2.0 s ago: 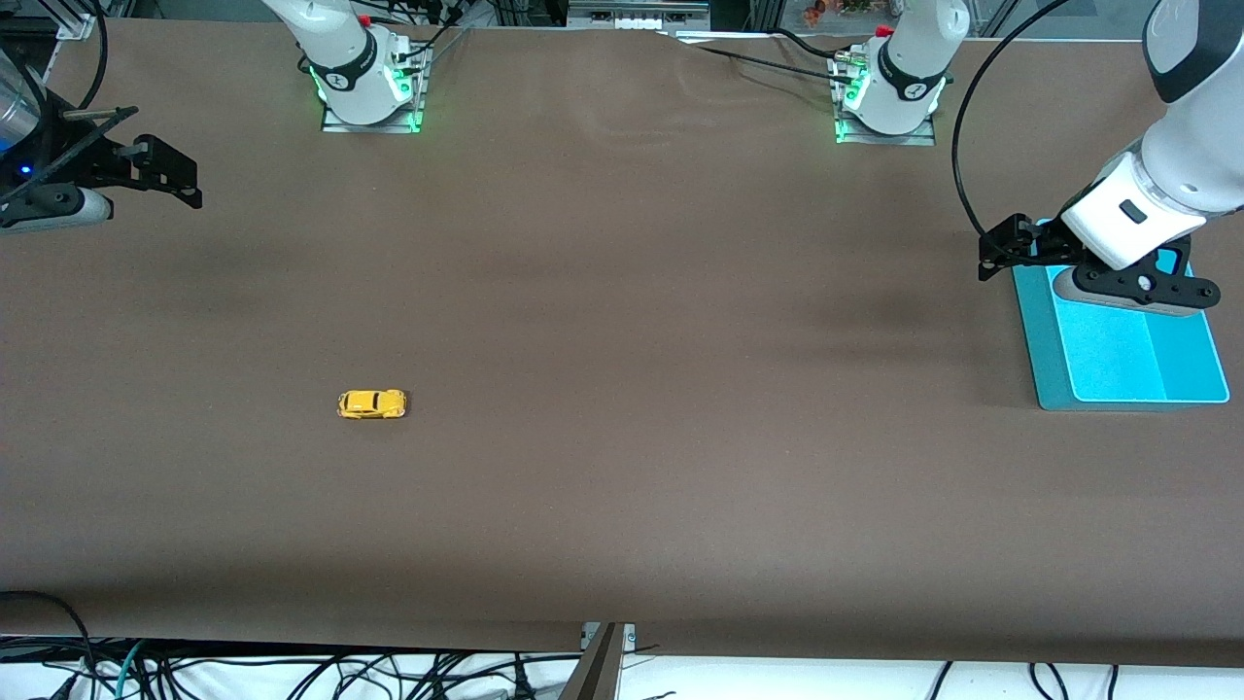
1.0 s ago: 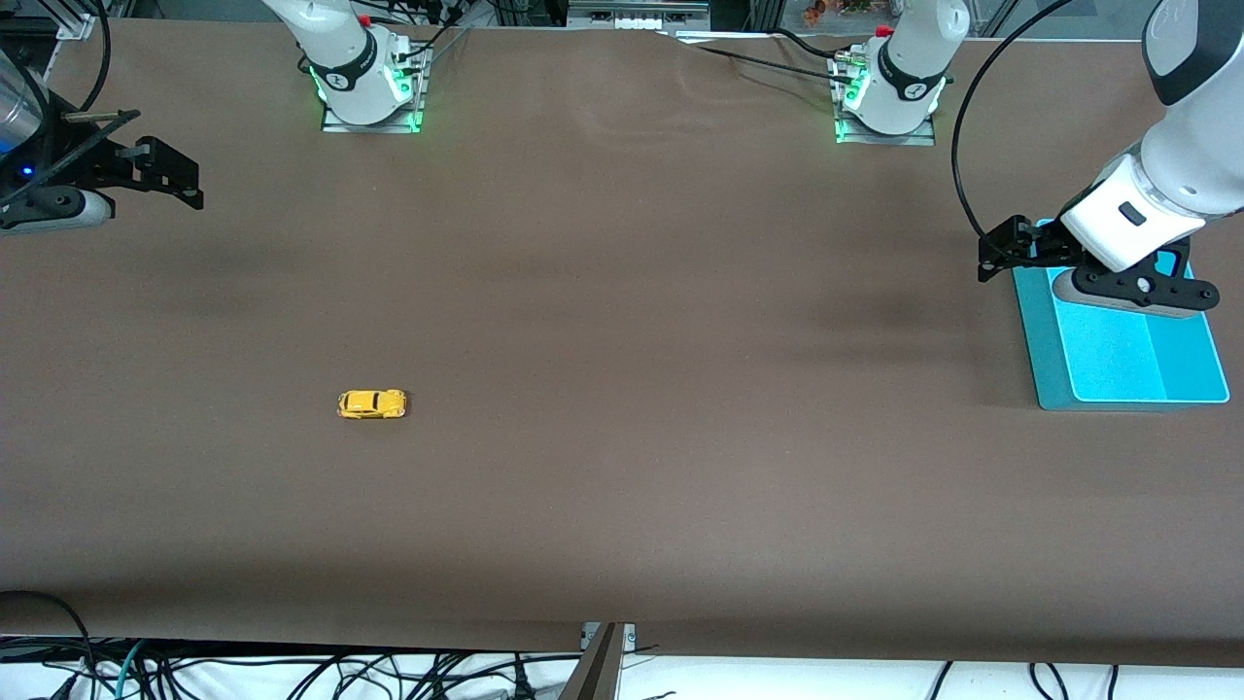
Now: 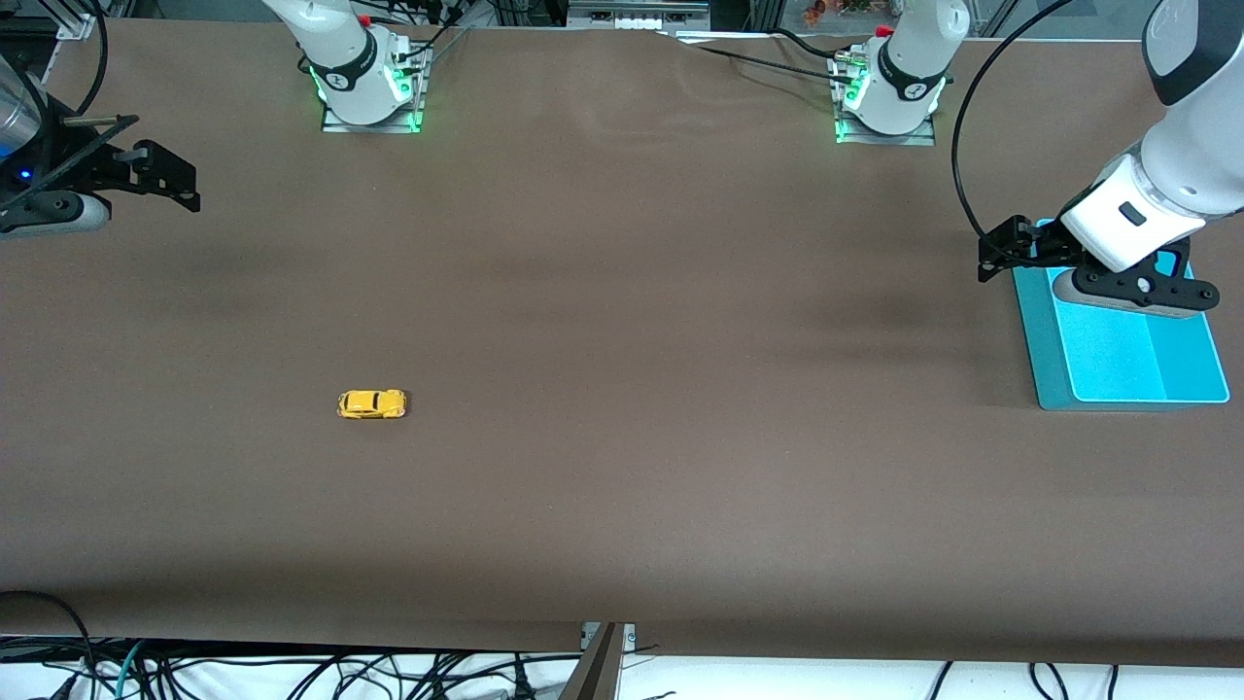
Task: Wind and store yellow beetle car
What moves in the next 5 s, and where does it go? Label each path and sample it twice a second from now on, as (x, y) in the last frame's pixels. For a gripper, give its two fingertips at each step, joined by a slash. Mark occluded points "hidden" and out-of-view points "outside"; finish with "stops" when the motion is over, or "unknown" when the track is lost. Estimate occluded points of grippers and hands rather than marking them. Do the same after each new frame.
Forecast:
robot's right gripper: (113, 213)/(193, 204) (113, 213)/(193, 204) (112, 212)/(193, 205) (109, 212)/(190, 205) (116, 219)/(196, 208) (123, 226)/(201, 210) (143, 227)/(218, 209) (175, 234)/(247, 213) (216, 289)/(277, 253) (304, 395)/(336, 342) (346, 417)/(360, 364)

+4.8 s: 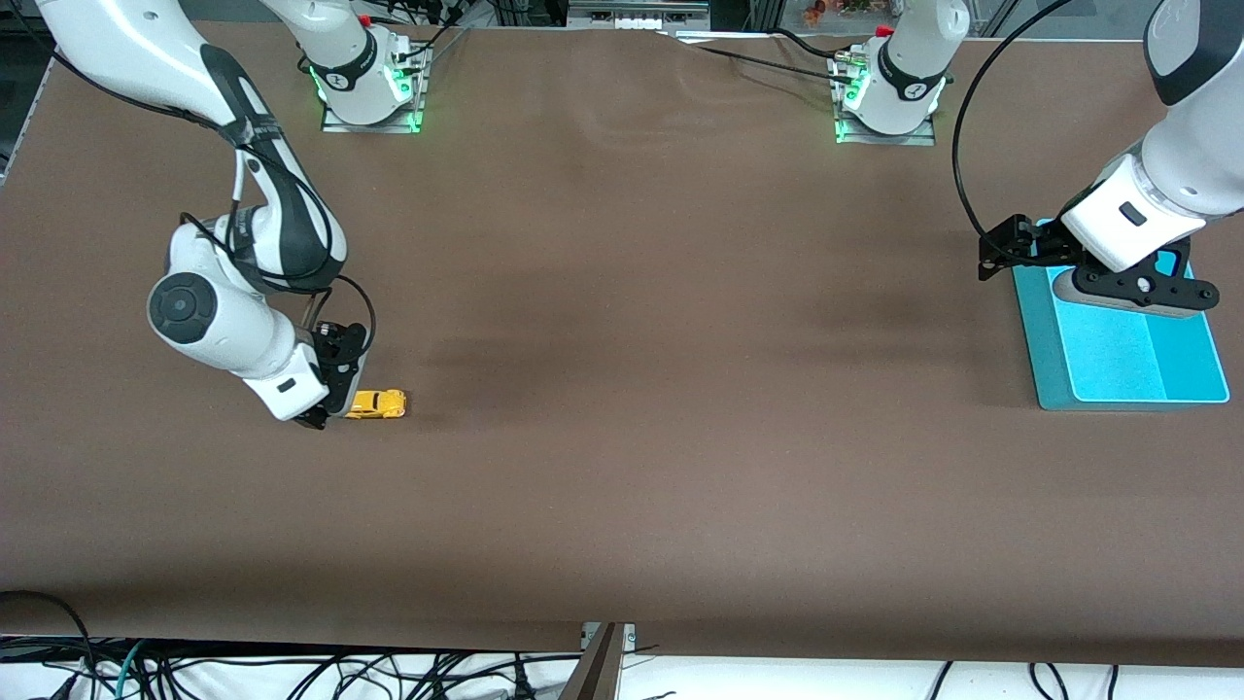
yellow toy beetle car: (371, 404) (371, 404) (371, 404) (372, 402) (375, 399) (370, 399) (350, 401) (321, 401) (293, 401) (305, 397) (400, 387)
robot's right gripper: (336, 413)/(353, 360) (358, 424)/(369, 373) (358, 422)/(368, 373) (366, 412)/(371, 384) (368, 410)/(369, 388) (366, 410)/(367, 389) (344, 413)/(345, 391) (293, 414)/(294, 393) (264, 413)/(266, 391) (273, 415)/(275, 390) (273, 433)/(277, 382)

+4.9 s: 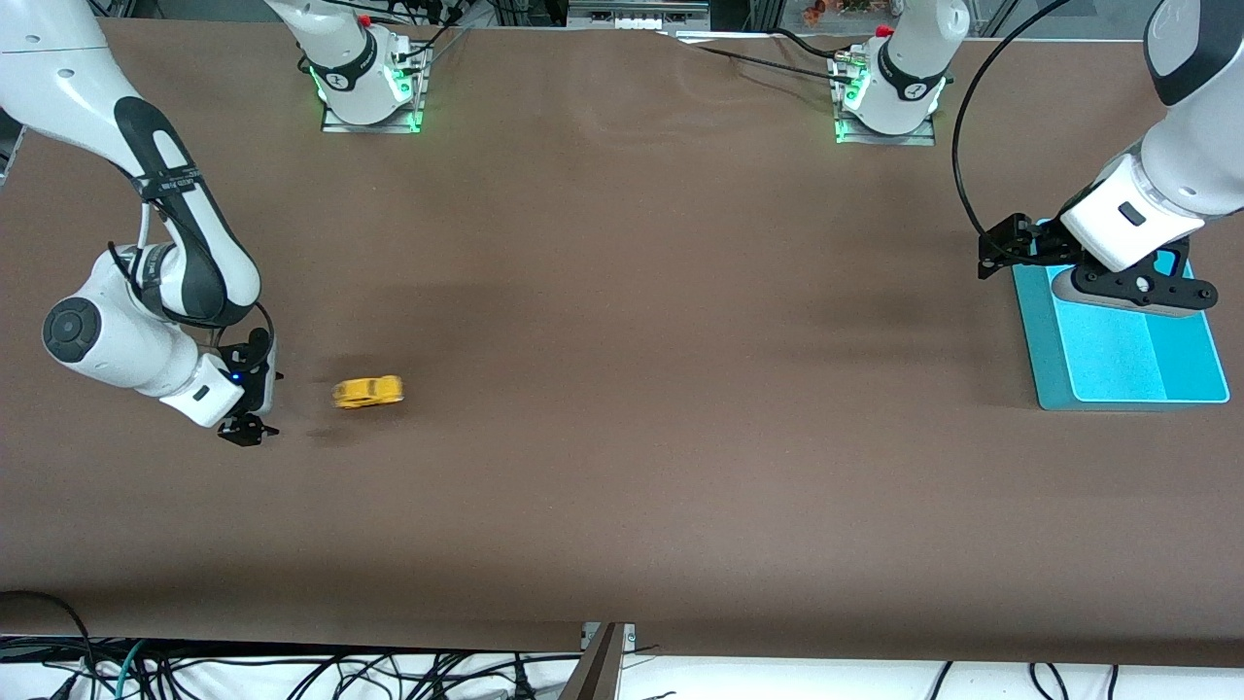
yellow toy beetle car: (367, 391) (587, 362) (807, 334) (985, 311) stops
robot's left gripper: (984, 271)/(1057, 282) (984, 270)/(1057, 282) (984, 270)/(1057, 281) (984, 270)/(1057, 281) (984, 268)/(1057, 283) (1016, 254)/(1080, 291) (1032, 252)/(1079, 301) (1021, 266)/(1054, 317) (997, 258)/(1022, 305) (983, 272)/(1007, 316) (982, 291)/(1003, 334)
robot's right gripper: (274, 431)/(278, 381) (257, 433)/(264, 379) (213, 398)/(228, 339) (186, 374)/(209, 313) (180, 342)/(228, 286) (163, 307)/(227, 262) (154, 263)/(228, 239) (152, 242)/(225, 224) (148, 243)/(222, 226) (122, 243)/(201, 228) (113, 242)/(193, 229)

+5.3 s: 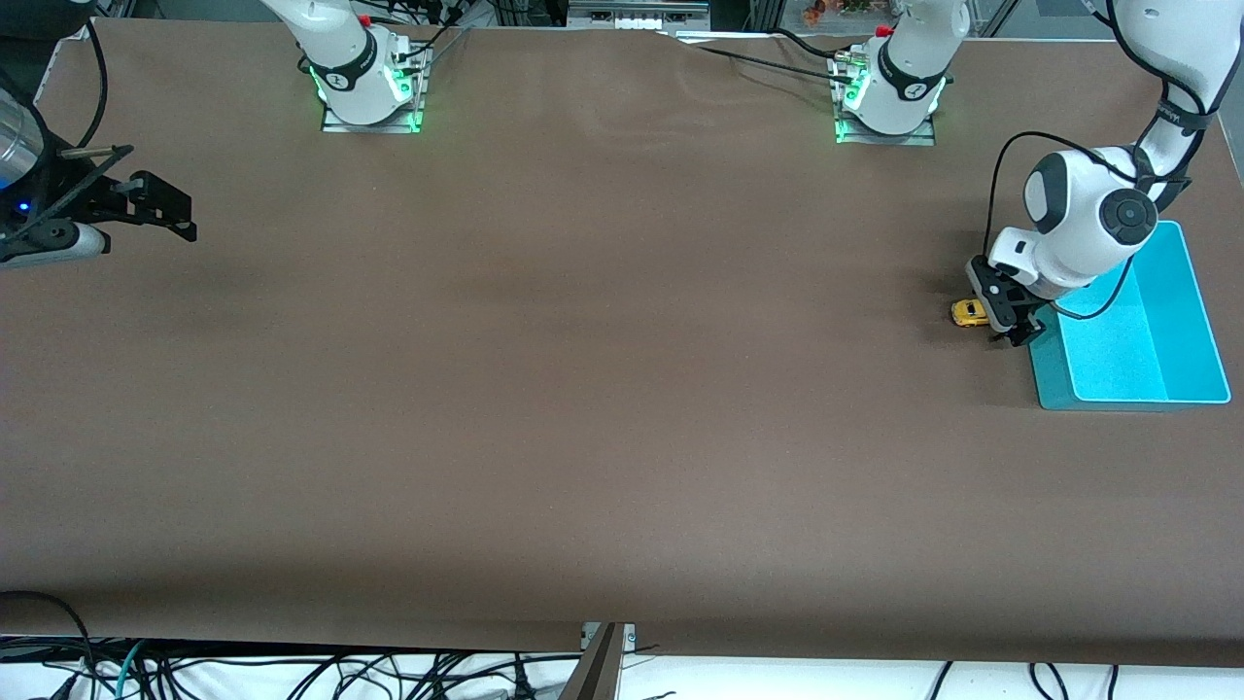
yellow toy beetle car: (982, 311) (986, 317) (1000, 318) (1014, 320) (1035, 320) (1115, 313) (1119, 324) (1106, 324) stops
robot's left gripper: (979, 293)/(1000, 336) (979, 306)/(989, 329) (973, 310)/(982, 333) (975, 310)/(982, 337) (1035, 304)/(1042, 333) (1124, 294)/(1129, 323) (1116, 313)/(1120, 338) (1103, 309)/(1107, 336) (1114, 301)/(1120, 350) (1140, 278)/(1147, 336) (1106, 252)/(1127, 317)
robot's right gripper: (112, 245)/(190, 234) (125, 242)/(200, 235) (134, 242)/(208, 233) stops

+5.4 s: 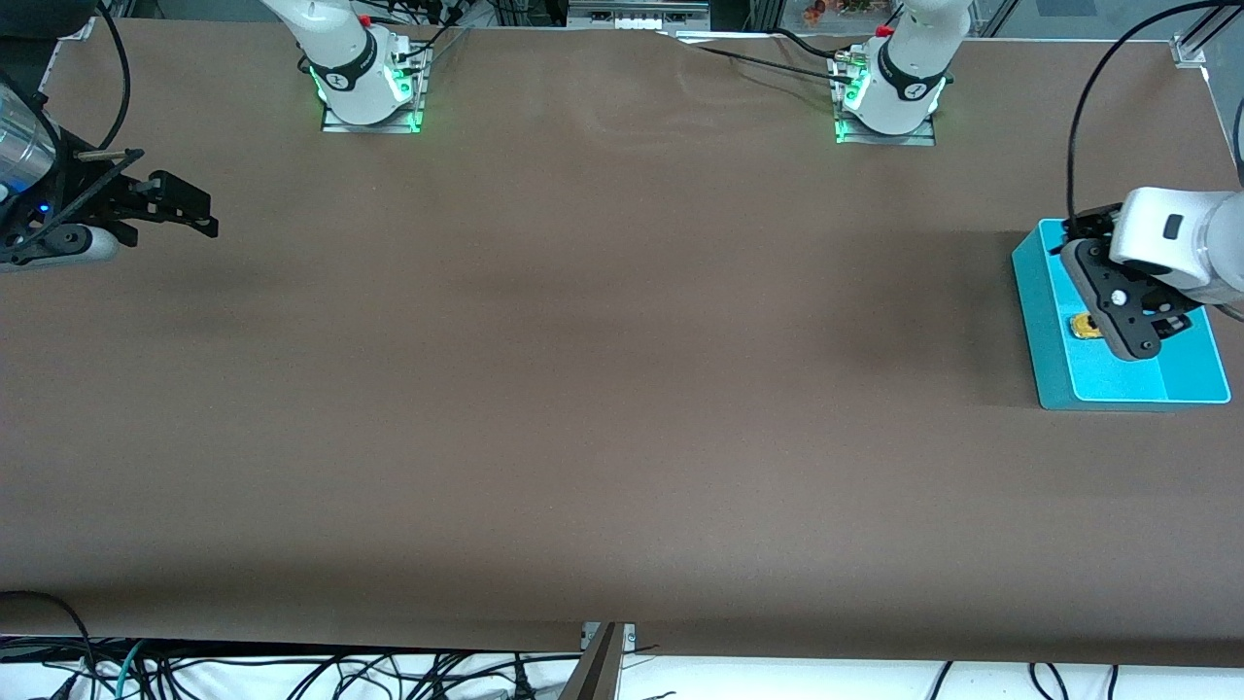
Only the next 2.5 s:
robot's left gripper: (1058, 252)/(1094, 316) (999, 260)/(1049, 318) (999, 286)/(1072, 313) (1005, 259)/(1079, 275) (999, 258)/(1072, 274) (996, 255)/(1069, 270)

